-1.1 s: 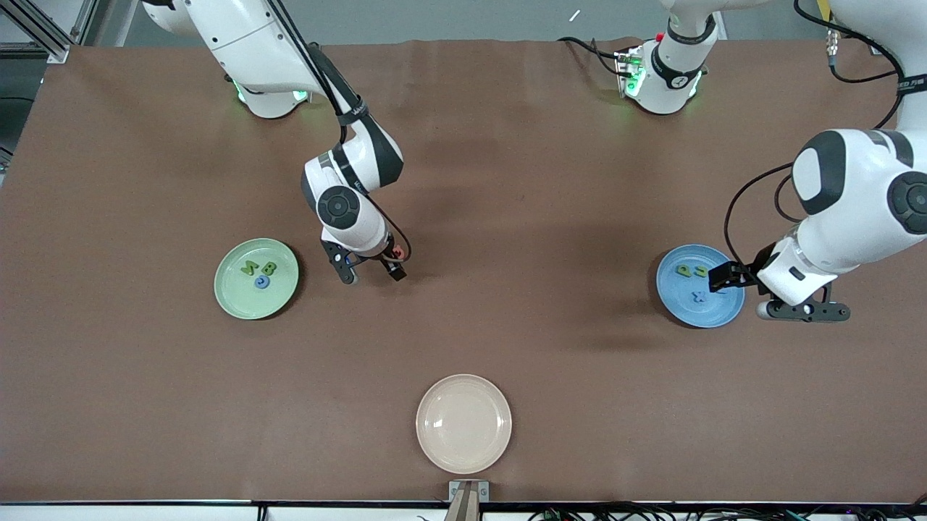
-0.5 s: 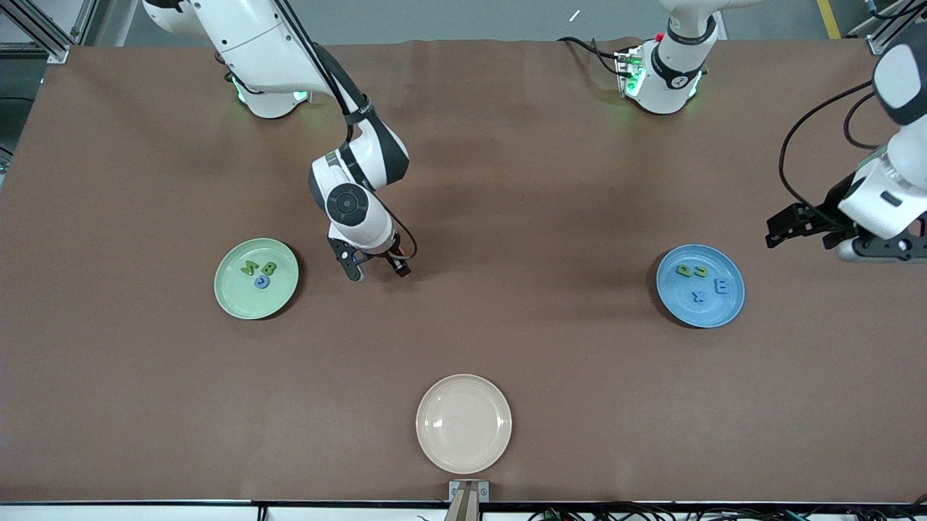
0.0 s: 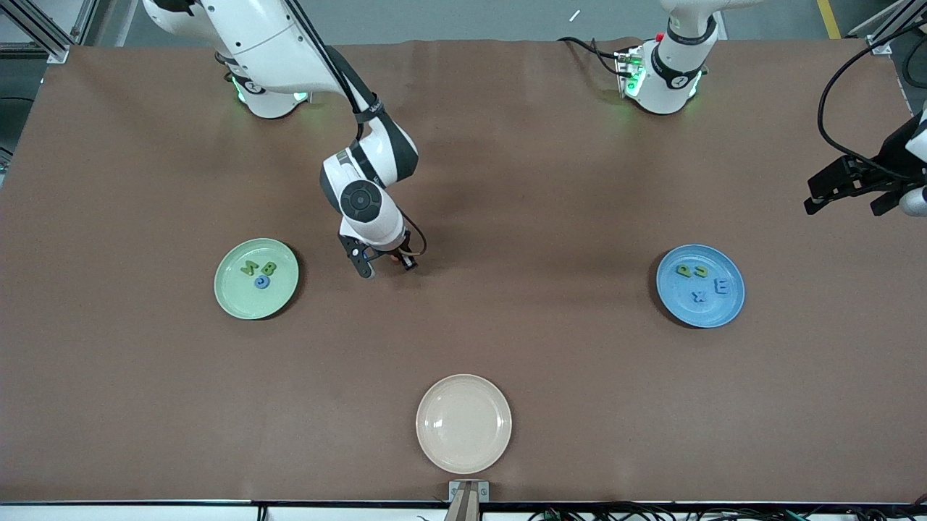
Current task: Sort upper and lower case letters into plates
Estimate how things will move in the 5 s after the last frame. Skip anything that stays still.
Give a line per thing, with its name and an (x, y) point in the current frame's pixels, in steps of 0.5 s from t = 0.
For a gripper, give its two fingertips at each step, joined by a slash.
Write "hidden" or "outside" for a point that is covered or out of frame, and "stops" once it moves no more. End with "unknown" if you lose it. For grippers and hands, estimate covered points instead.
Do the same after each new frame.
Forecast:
small red letter: (397, 255) (397, 255) (397, 255) (397, 255) hidden hidden hidden (274, 284) stops
robot's left gripper: (809, 210)/(870, 211) (824, 202)/(888, 203) (820, 208)/(882, 209) (815, 214)/(876, 215) (812, 218)/(872, 218) (800, 217)/(862, 220) (802, 217)/(866, 220) (807, 218)/(870, 219) (819, 219)/(883, 219) stops
robot's right gripper: (400, 242)/(412, 261) (399, 244)/(410, 260) (396, 243)/(408, 260) (397, 248)/(405, 258) (363, 248)/(372, 258) (267, 253)/(279, 262) (264, 269)/(275, 278) (269, 275)/(280, 284) (264, 270)/(284, 286) (217, 264)/(254, 280) (163, 272)/(204, 276)

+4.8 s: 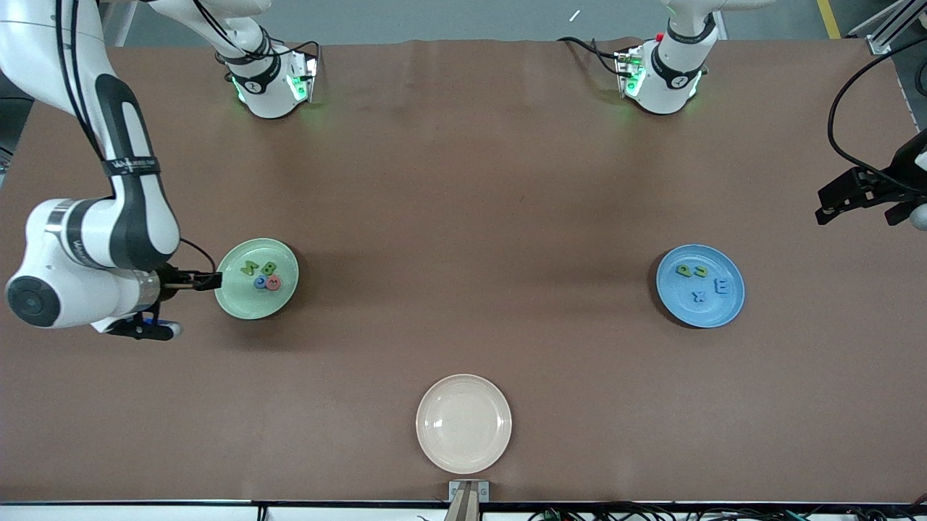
robot's left gripper: (821, 220)/(884, 220) (822, 218)/(886, 218) (810, 216)/(874, 218) (804, 212)/(869, 216) (808, 213)/(873, 216) (808, 213)/(873, 216) (812, 211)/(877, 214) (824, 210)/(888, 210) stops
robot's right gripper: (180, 272)/(221, 276) (115, 256)/(163, 257) (91, 241)/(143, 240) (71, 247)/(127, 246) (59, 234)/(116, 233) (61, 228)/(119, 226) (67, 219)/(123, 217) (64, 195)/(120, 193) (51, 176)/(108, 176) (41, 168)/(99, 167) (40, 167)/(98, 167)

